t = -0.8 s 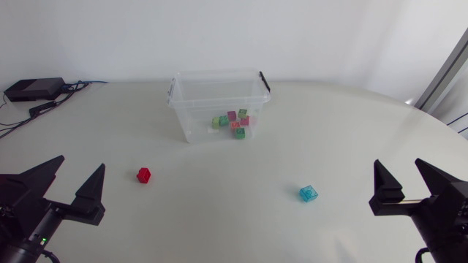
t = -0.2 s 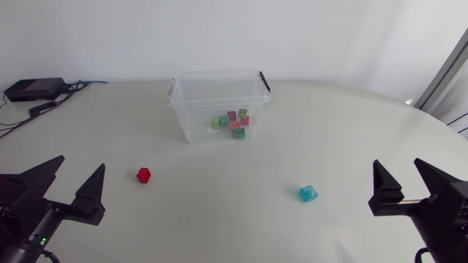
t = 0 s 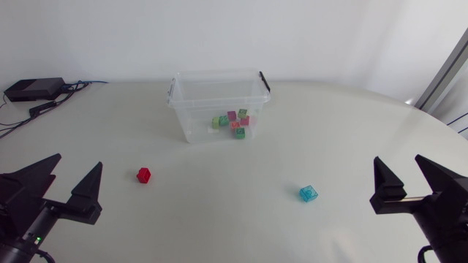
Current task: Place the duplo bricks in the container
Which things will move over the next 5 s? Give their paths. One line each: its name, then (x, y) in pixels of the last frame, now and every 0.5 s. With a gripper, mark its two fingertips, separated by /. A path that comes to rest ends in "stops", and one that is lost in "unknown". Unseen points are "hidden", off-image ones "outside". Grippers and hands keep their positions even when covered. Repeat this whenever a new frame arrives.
red duplo brick: (144, 175) (144, 175) (144, 175) (135, 153) (126, 131) (119, 113) (133, 96) (169, 78) (198, 99) (210, 127) (210, 127)
translucent blue duplo brick: (308, 194) (308, 194) (308, 194) (305, 198) (302, 202) (303, 206) (309, 181) (293, 122) (265, 89) (247, 95) (240, 123)
robot's left gripper: (65, 158)/(108, 168) (95, 145)/(130, 150) (124, 171)/(151, 177) (149, 177)/(158, 178) (124, 123)/(132, 124) (123, 110)/(131, 111) (127, 90)/(135, 91) (175, 73)/(182, 73) (180, 71)/(202, 73) (125, 41)/(159, 44) (74, 103)/(114, 111)
robot's right gripper: (369, 161)/(412, 159) (346, 137)/(383, 135) (313, 186)/(339, 178) (302, 207)/(325, 194) (296, 209)/(316, 196) (297, 206)/(309, 197) (308, 186)/(316, 179) (286, 120)/(296, 116) (257, 84)/(267, 80) (239, 79)/(250, 76) (244, 77)/(273, 67)

